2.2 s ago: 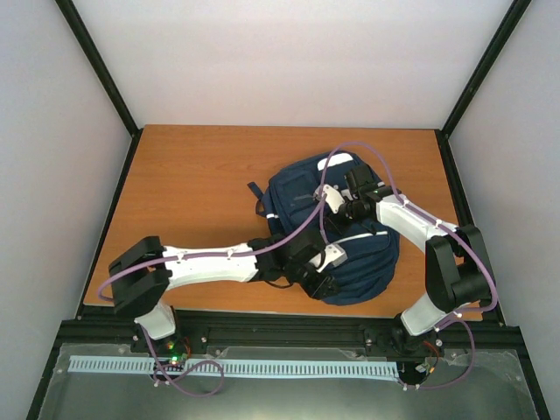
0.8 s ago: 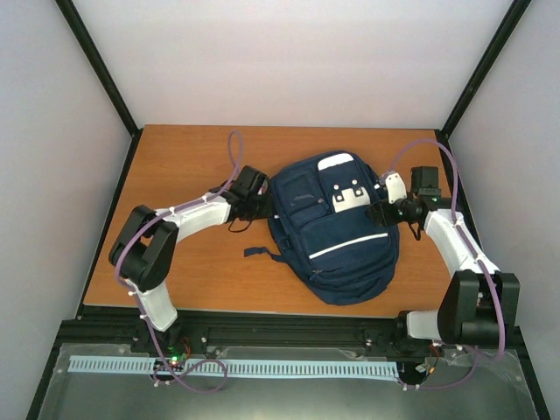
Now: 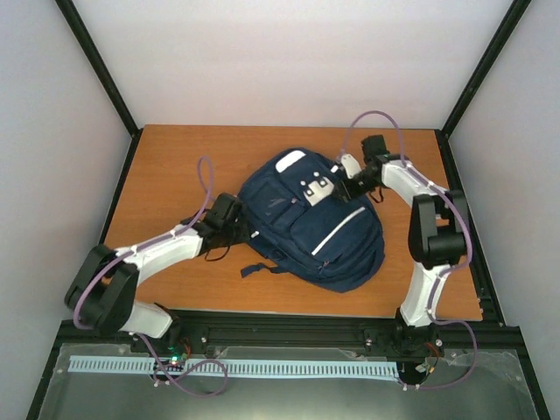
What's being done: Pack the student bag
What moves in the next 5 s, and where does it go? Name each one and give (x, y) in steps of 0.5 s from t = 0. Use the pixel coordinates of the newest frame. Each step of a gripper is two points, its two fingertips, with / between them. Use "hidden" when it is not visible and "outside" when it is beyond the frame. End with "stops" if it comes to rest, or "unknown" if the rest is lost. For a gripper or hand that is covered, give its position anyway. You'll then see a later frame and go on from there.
navy blue backpack: (312, 220) (303, 218) (293, 217) (288, 216) (288, 216) (286, 210) stops
robot's left gripper: (244, 231)/(244, 231) (221, 254)/(237, 249) (233, 245)/(250, 246) (264, 235)/(279, 252) (284, 234)/(293, 257) (286, 234)/(294, 257) (295, 219)/(306, 242) (292, 214)/(306, 236) stops
robot's right gripper: (331, 197)/(342, 192) (310, 176)/(321, 171) (332, 190)/(345, 178) (346, 262)/(354, 246) (347, 274)/(353, 260) (354, 248)/(363, 238) (360, 230)/(373, 217) (337, 248)/(344, 238) (336, 246)/(343, 237) stops

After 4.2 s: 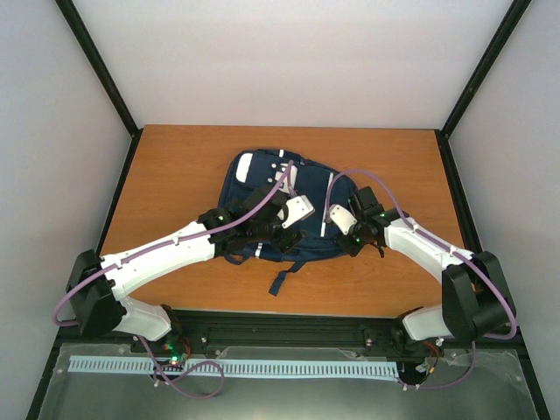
robot's left gripper: (291, 212)/(305, 234) (290, 213)/(305, 236) (290, 213)/(305, 236) (291, 214)/(306, 237) (291, 214)/(305, 237) (291, 214)/(305, 237) (291, 215)/(306, 237) (292, 215)/(306, 238) (292, 215)/(306, 238) (293, 231)/(304, 250) (306, 232)/(313, 248)
robot's right gripper: (339, 243)/(343, 238) (340, 242)/(342, 239) (338, 247)/(344, 239) (335, 251)/(340, 243) (340, 246)/(343, 241) (340, 246)/(342, 243) (335, 254)/(341, 245) (338, 244)/(340, 240) stops

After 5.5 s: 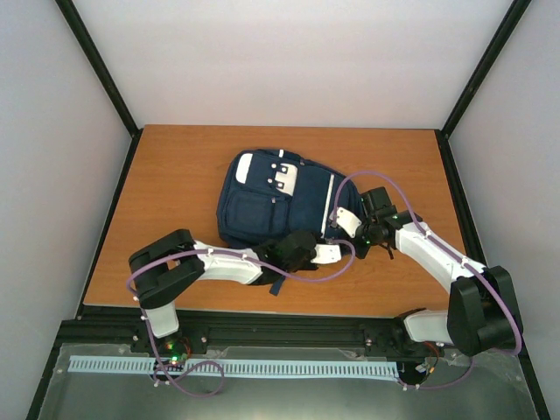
navy blue backpack: (286, 207) (287, 207) (284, 217) (280, 226) (279, 228) (279, 228) (283, 226) (288, 223) stops
robot's left gripper: (322, 236)/(324, 247) (323, 238)/(323, 240) (304, 248)/(305, 250) (290, 264)/(291, 266) (290, 265)/(291, 267) (265, 247)/(283, 263) (210, 246)/(238, 240) (217, 237)/(241, 227) (229, 196)/(252, 193) (279, 231)/(293, 247) (305, 252)/(312, 271)
robot's right gripper: (341, 243)/(341, 242) (344, 242)/(344, 241) (348, 232)/(349, 231) (346, 238)/(347, 238) (347, 244)/(349, 242) (350, 242)/(350, 241) (352, 243)/(353, 242) (347, 253)/(347, 252) (339, 260)/(339, 259) stops

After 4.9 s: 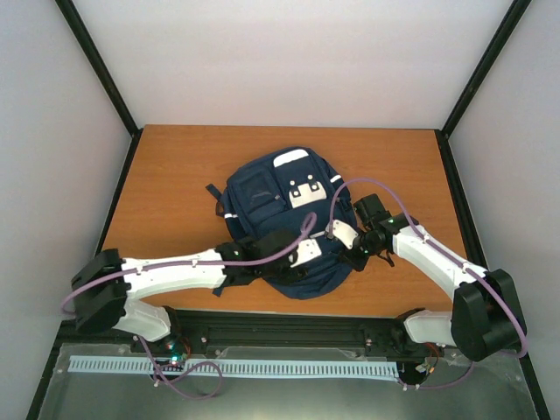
navy blue backpack: (291, 222) (291, 223) (289, 224) (287, 225) (285, 226) (280, 224) stops
robot's left gripper: (300, 248)/(308, 268) (309, 247)/(314, 261) (313, 253)/(313, 253) (304, 254)/(305, 255) (301, 257)/(301, 258) (296, 253)/(301, 264) (276, 217)/(299, 246) (204, 175)/(244, 187) (190, 194)/(227, 199) stops
robot's right gripper: (339, 259)/(339, 258) (339, 259)/(339, 258) (347, 255)/(347, 254) (355, 243)/(355, 243) (349, 234)/(350, 233) (346, 222)/(349, 219) (348, 201)/(371, 179) (359, 157)/(394, 142) (368, 192)/(404, 184) (374, 189)/(410, 184) (373, 189)/(409, 184)

